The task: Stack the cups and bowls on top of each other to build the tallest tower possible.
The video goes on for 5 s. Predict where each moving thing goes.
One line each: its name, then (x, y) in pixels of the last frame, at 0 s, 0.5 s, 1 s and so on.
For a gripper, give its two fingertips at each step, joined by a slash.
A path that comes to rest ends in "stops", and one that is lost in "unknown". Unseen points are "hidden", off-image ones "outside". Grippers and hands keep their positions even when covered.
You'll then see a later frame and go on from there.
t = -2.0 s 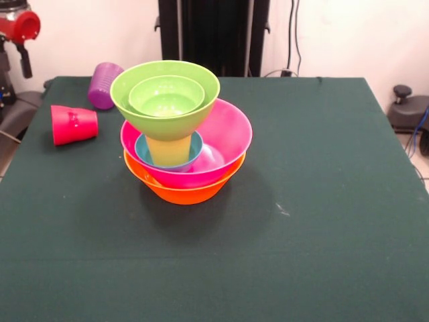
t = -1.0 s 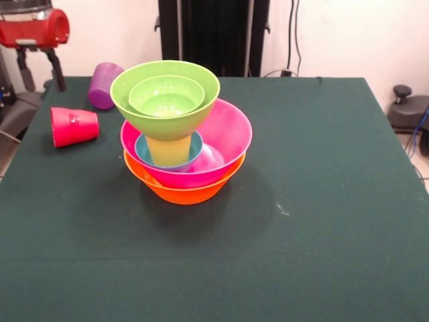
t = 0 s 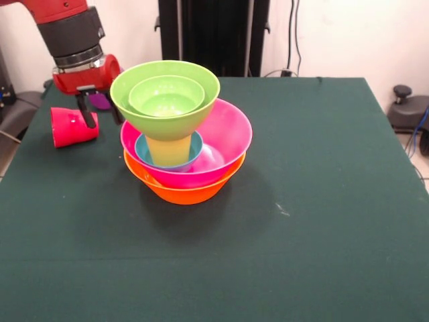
gripper: (118, 123)/(98, 126) (113, 124)/(93, 126) (105, 121)/(84, 124) (88, 115)/(66, 117) (64, 107)/(43, 109) (63, 107)/(42, 110) (68, 112)/(47, 114) (70, 117)/(50, 120) (74, 126)/(54, 128) (81, 129)/(62, 132) (82, 129)/(63, 133)

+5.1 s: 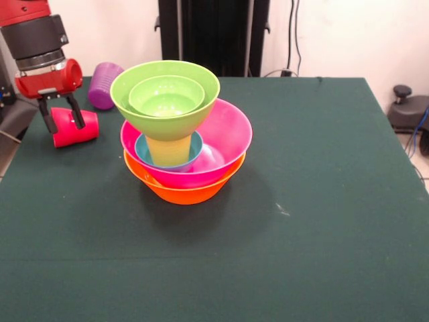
red plastic cup: (74, 127) (74, 127) (74, 127) (74, 127) (77, 123) (83, 117) stops
gripper: (82, 129)/(63, 133) (81, 129)/(61, 132) (74, 129)/(55, 132) (59, 128)/(38, 131) (61, 127)/(41, 130) (65, 125)/(46, 128) (64, 120)/(45, 121) (56, 76)/(36, 78) (46, 47)/(26, 46) (44, 57)/(26, 54) (58, 65)/(42, 62)

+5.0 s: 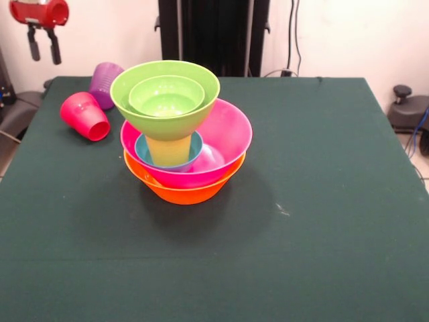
gripper: (58, 65)/(42, 62) (86, 69)/(71, 65) (107, 82)/(92, 79) (115, 91)/(101, 88) (116, 98)/(103, 96) (101, 95)/(90, 91) (91, 92)/(80, 88) (102, 100)/(90, 97) (109, 107)/(97, 104) (110, 112)/(99, 109) (110, 112)/(99, 109)

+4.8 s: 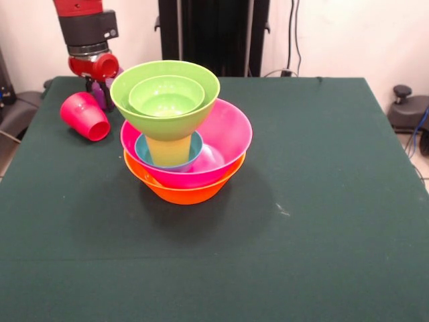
red plastic cup: (84, 116) (84, 116) (81, 118) (78, 120) (74, 124) (70, 128) stops
gripper: (111, 113)/(99, 109) (107, 112)/(96, 108) (98, 109)/(87, 106) (93, 109)/(82, 106) (84, 109)/(73, 106) (59, 98)/(49, 95) (56, 90)/(44, 89) (76, 89)/(61, 91) (80, 95)/(63, 100) (78, 97)/(62, 103) (100, 85)/(84, 93)

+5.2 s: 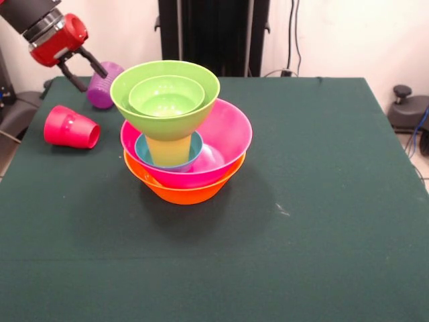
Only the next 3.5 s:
gripper: (106, 79)/(91, 89) (95, 84)/(81, 94) (67, 92)/(54, 102) (53, 101)/(41, 110) (59, 108)/(48, 117) (65, 110)/(54, 120) (69, 112)/(58, 121) (74, 114)/(63, 124)

